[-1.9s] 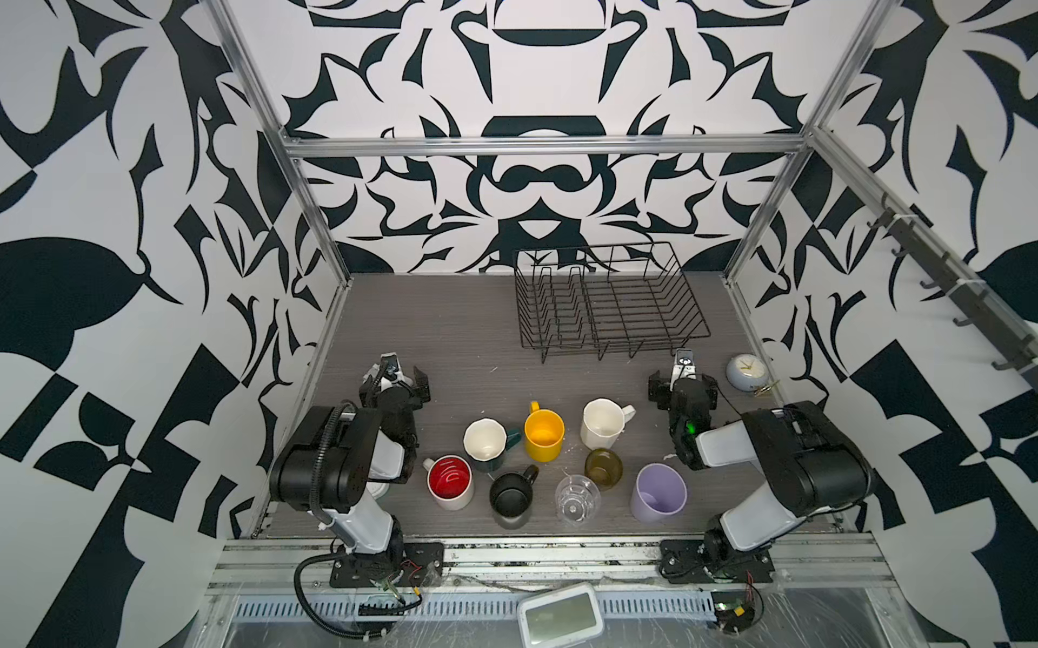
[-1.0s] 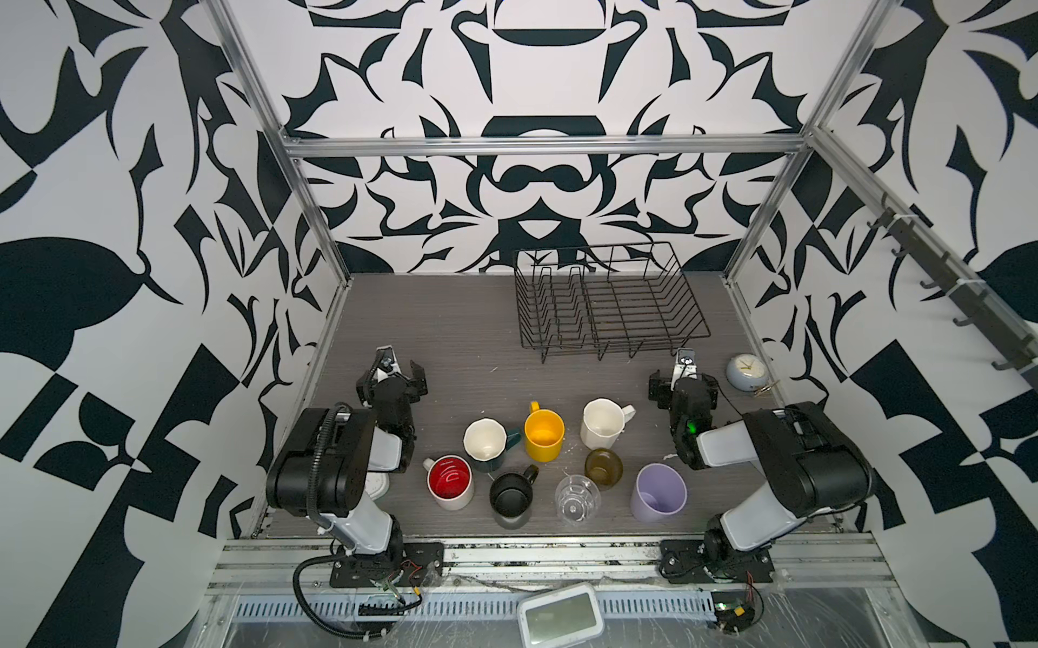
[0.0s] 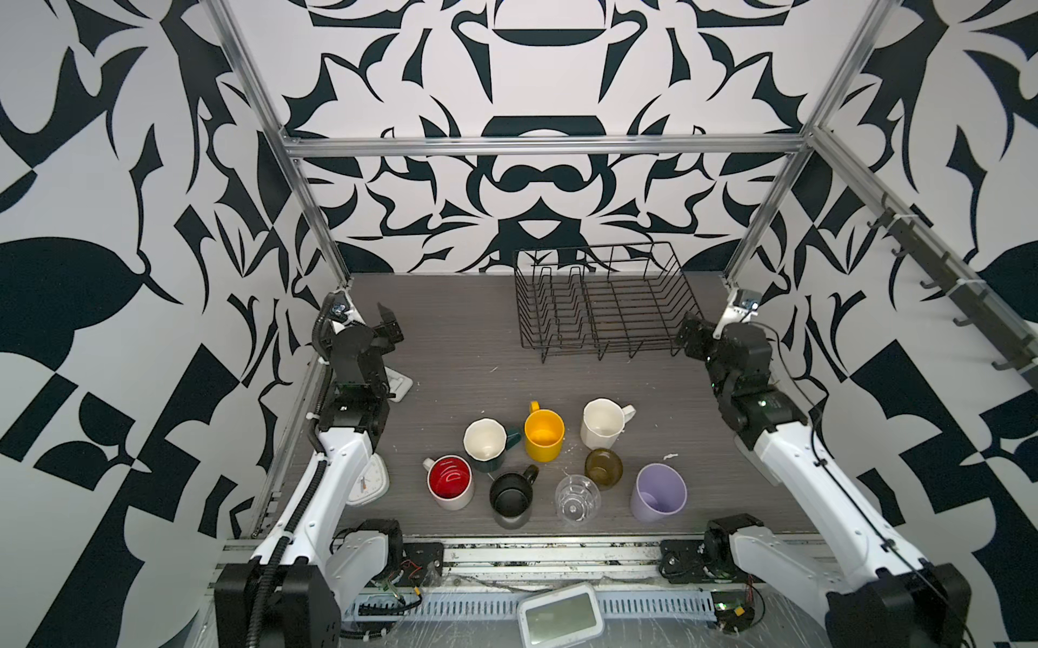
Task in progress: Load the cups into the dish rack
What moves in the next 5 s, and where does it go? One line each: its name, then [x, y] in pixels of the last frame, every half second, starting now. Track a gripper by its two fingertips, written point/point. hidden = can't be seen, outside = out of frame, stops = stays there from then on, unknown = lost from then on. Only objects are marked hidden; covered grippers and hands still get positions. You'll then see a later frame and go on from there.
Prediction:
black wire dish rack: [608, 301] [608, 301] [608, 301] [608, 301] [608, 301] [598, 299] [579, 305] [562, 312] [549, 314] stops
robot's left gripper: [330, 324]/[378, 307] [341, 297]/[386, 280] [353, 309]/[394, 291] [355, 313]/[395, 295] [359, 315]/[398, 296] [361, 315]/[399, 296] [362, 315]/[400, 296] [362, 315]/[400, 295] [362, 314]/[399, 295] [362, 315]/[399, 295] [349, 336]/[386, 311]
robot's right gripper: [687, 313]/[731, 326] [666, 285]/[704, 291] [690, 319]/[712, 331] [694, 308]/[715, 317] [691, 306]/[707, 312] [690, 309]/[695, 311] [662, 315]/[664, 315] [647, 324]/[649, 324] [637, 327]/[638, 327] [625, 329]/[637, 330] [632, 301]/[664, 304]

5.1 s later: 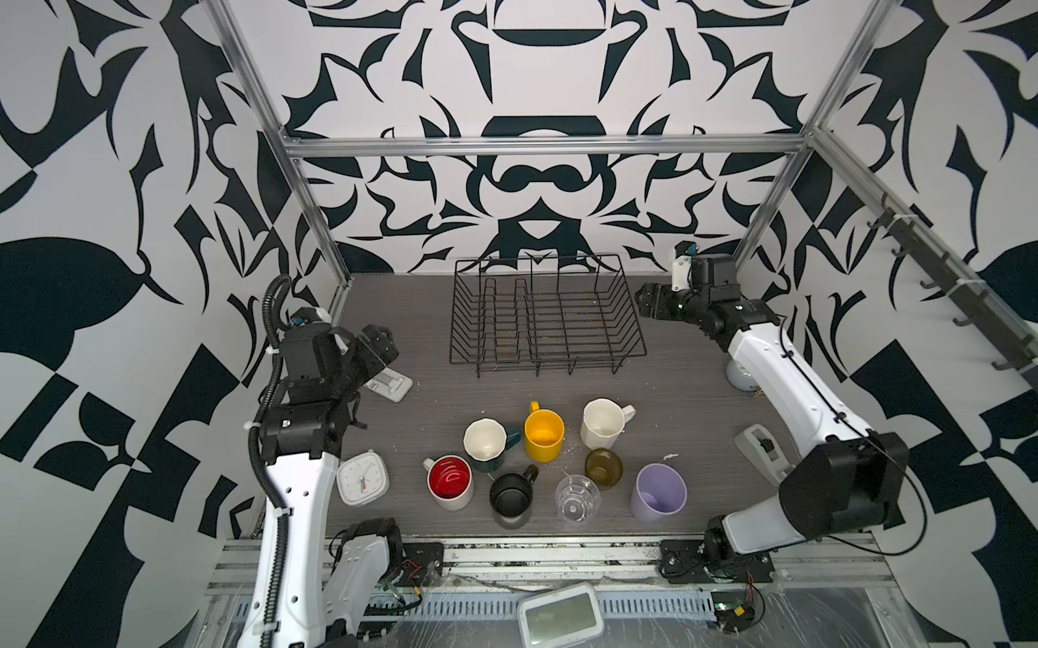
white mug with red interior: [449, 481] [449, 481] [449, 481] [449, 481] [449, 481] [449, 481] [450, 473] [429, 427] [456, 371] [502, 342] [511, 346]
robot's left gripper: [354, 358]/[387, 333] [390, 456]/[417, 430] [406, 494]/[432, 472] [425, 496]/[451, 481] [425, 494]/[444, 482] [428, 490]/[439, 483] [429, 488]/[431, 487] [404, 450]/[407, 449] [434, 375]/[437, 374] [484, 339]/[485, 339] [497, 334]/[498, 335]
robot's right gripper: [636, 296]/[669, 299] [637, 308]/[670, 311] [636, 310]/[668, 314] [636, 312]/[667, 316] [633, 319]/[665, 324] [634, 319]/[666, 323] [632, 324]/[664, 329] [630, 324]/[660, 329] [622, 318]/[647, 322] [594, 326]/[602, 324] [568, 342]/[571, 337]

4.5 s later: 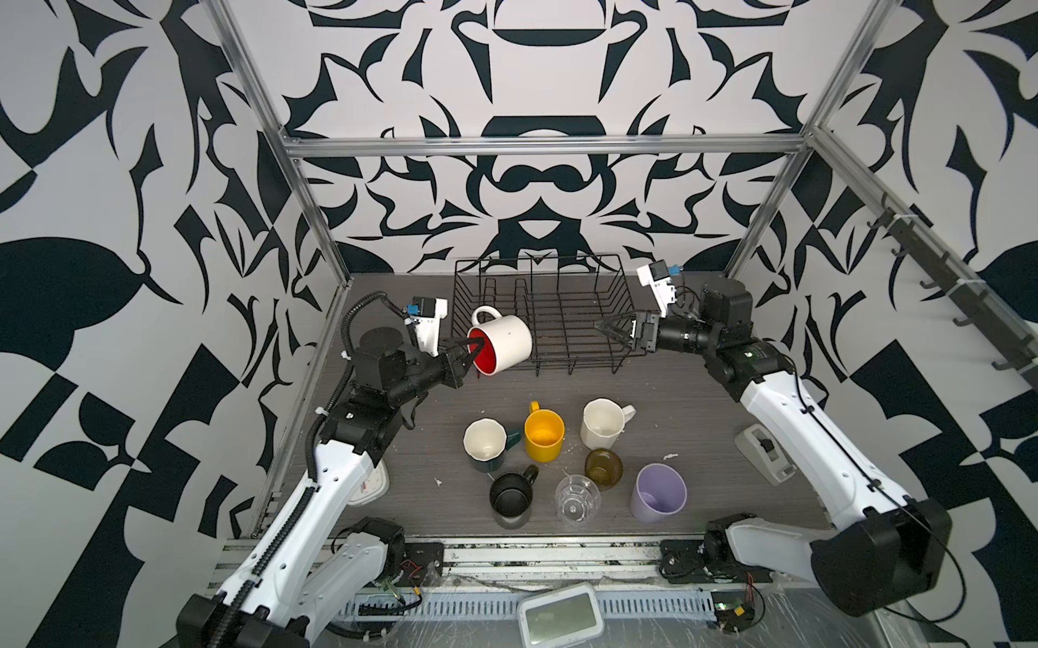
white mug with red interior: [501, 342] [511, 346] [520, 350] [525, 353] [525, 353] [525, 351] [523, 350] [522, 350] [519, 349] [520, 342] [530, 343]
robot's left gripper: [481, 340]/[482, 340] [496, 334]/[498, 336] [508, 337]/[509, 339] [511, 340]/[512, 341] [513, 340]/[513, 341] [514, 339]/[515, 341] [514, 338]/[514, 340] [514, 338]/[514, 339] [512, 332]/[514, 336] [506, 320]/[516, 336] [489, 314]/[511, 339]
robot's right gripper: [596, 325]/[605, 323] [570, 341]/[573, 336] [554, 349]/[556, 342] [543, 356]/[544, 344] [535, 357]/[536, 345] [529, 362]/[530, 349] [523, 361]/[525, 348] [522, 361]/[524, 348] [520, 356]/[523, 344] [519, 351]/[527, 341] [529, 349]/[540, 340]

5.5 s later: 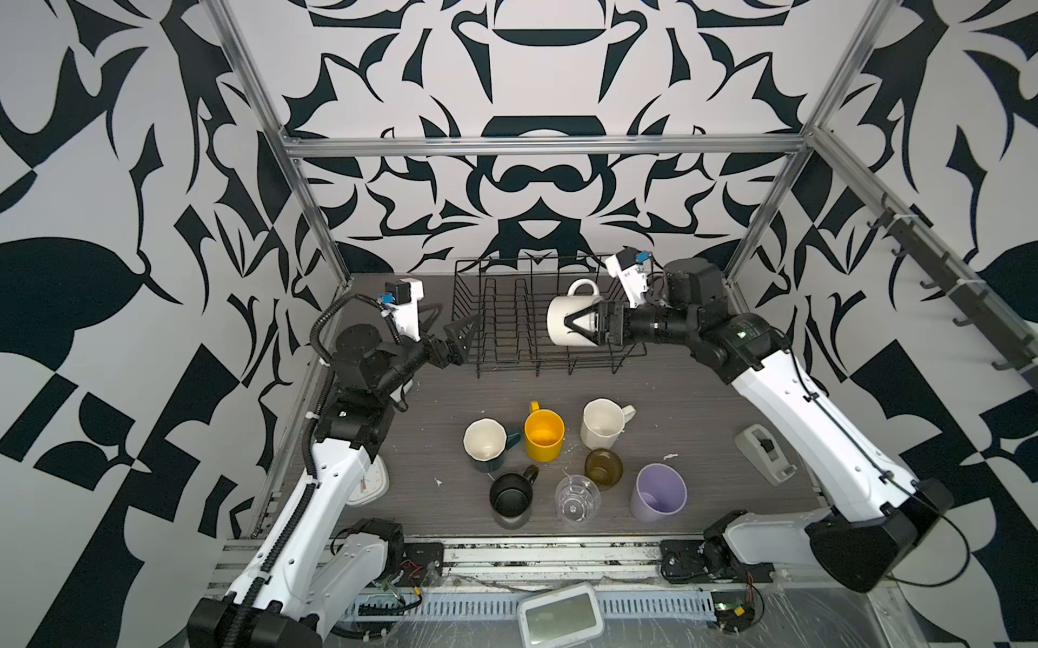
white mug with red interior: [574, 318] [588, 300] [596, 289] [600, 293] [600, 298] stops
robot's left gripper: [441, 304]/[477, 315] [374, 305]/[416, 294] [360, 309]/[402, 295] [361, 311]/[403, 298] [362, 311]/[404, 298] [364, 312]/[405, 299] [364, 312]/[405, 299] [364, 311]/[405, 298] [363, 311]/[405, 298] [362, 313]/[403, 299] [366, 346]/[403, 331]
robot's right gripper: [566, 321]/[589, 319] [576, 297]/[609, 294] [586, 293]/[619, 292] [584, 293]/[614, 291] [583, 295]/[612, 293] [582, 307]/[611, 303] [582, 307]/[611, 303] [582, 307]/[611, 303] [582, 299]/[613, 296] [588, 284]/[622, 282] [612, 320]/[650, 320]

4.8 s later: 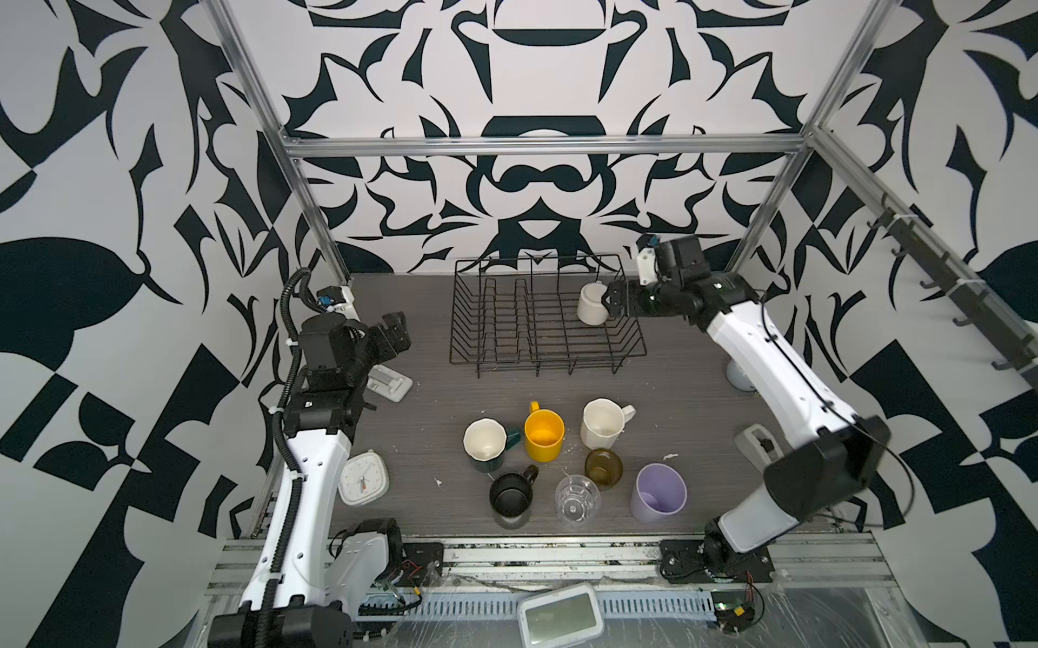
teal mug with white interior: [488, 444] [488, 444] [488, 444] [488, 444] [488, 444] [488, 444] [485, 444] [475, 440] [459, 401] [477, 343] [496, 337]
robot's left gripper: [361, 331]/[401, 316] [398, 384]/[424, 369] [436, 438]/[464, 426] [443, 450]/[471, 440] [453, 454]/[479, 444] [458, 453]/[477, 446] [465, 449]/[474, 445] [457, 452]/[460, 451] [439, 408]/[441, 407] [470, 346]/[471, 345] [491, 343]/[492, 341]
robot's right gripper: [604, 299]/[641, 300] [612, 348]/[650, 349] [611, 351]/[649, 351] [608, 354]/[645, 354] [607, 358]/[644, 359] [607, 359]/[644, 360] [607, 363]/[644, 363] [606, 364]/[643, 365] [598, 361]/[632, 361] [582, 354]/[599, 339] [573, 356]/[581, 326]

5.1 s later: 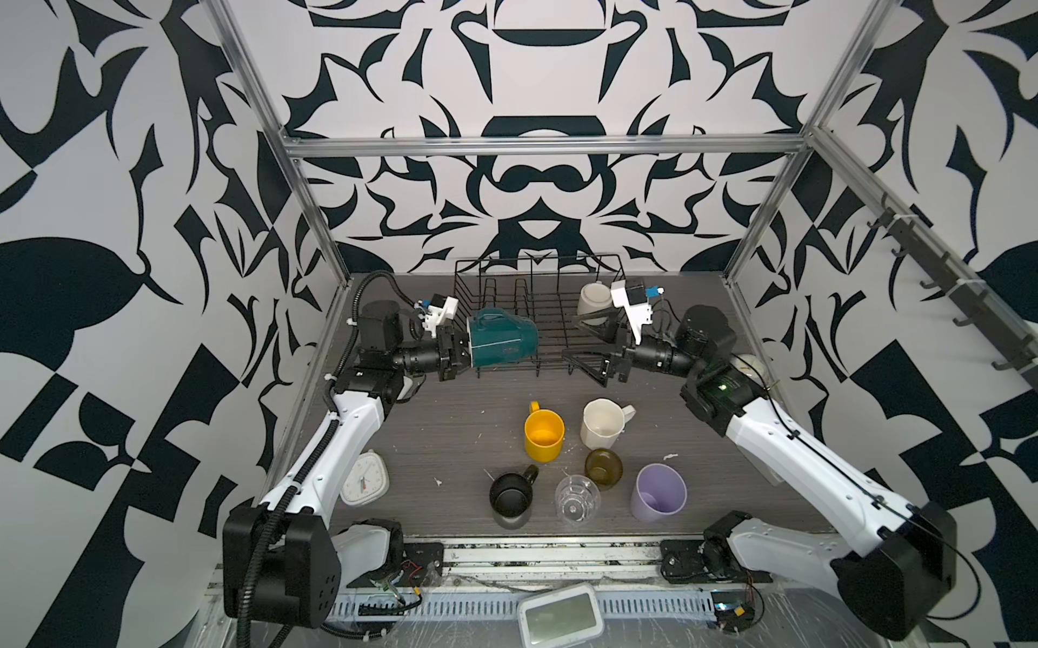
teal mug with white interior: [500, 339] [513, 351] [518, 356] [522, 356] [522, 355] [521, 348] [521, 345] [518, 346] stops
robot's left gripper: [496, 348]/[496, 346] [510, 363]/[510, 362] [517, 368]/[517, 367] [519, 369]/[519, 367] [520, 367]/[520, 366] [521, 361]/[522, 359] [522, 360]/[522, 358] [522, 363]/[523, 361] [522, 363]/[523, 361] [522, 363]/[523, 361] [528, 373]/[531, 355]
robot's right gripper: [565, 354]/[572, 323] [540, 357]/[546, 324] [526, 362]/[532, 332] [515, 370]/[520, 338] [514, 372]/[517, 340] [515, 370]/[520, 335] [513, 372]/[521, 337] stops

